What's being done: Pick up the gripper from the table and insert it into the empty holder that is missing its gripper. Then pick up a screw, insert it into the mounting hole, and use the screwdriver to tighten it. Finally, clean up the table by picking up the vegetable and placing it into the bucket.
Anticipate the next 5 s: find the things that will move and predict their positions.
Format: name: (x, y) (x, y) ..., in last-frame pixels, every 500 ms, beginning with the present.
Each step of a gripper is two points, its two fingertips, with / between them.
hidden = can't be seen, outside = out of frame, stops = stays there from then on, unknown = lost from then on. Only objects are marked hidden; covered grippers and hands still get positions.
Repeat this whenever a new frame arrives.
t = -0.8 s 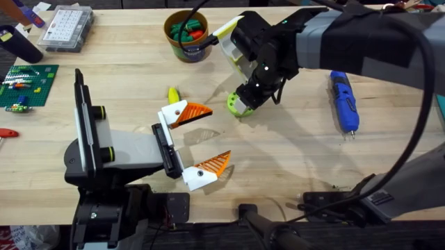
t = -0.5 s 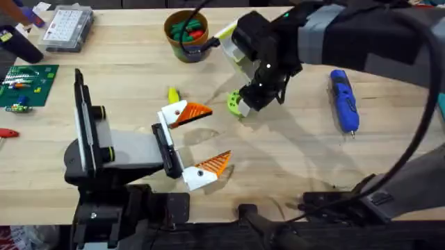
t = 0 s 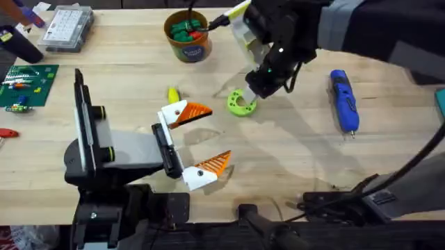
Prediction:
robot's right gripper: (252, 99)/(259, 94) (251, 98)/(258, 93) (250, 97)/(257, 93) (250, 97)/(257, 94) (250, 99)/(257, 95) (250, 99)/(257, 95) (253, 97)/(253, 97) (253, 97)/(253, 97) (258, 86)/(258, 86) (260, 84)/(260, 84) (267, 64)/(267, 64)

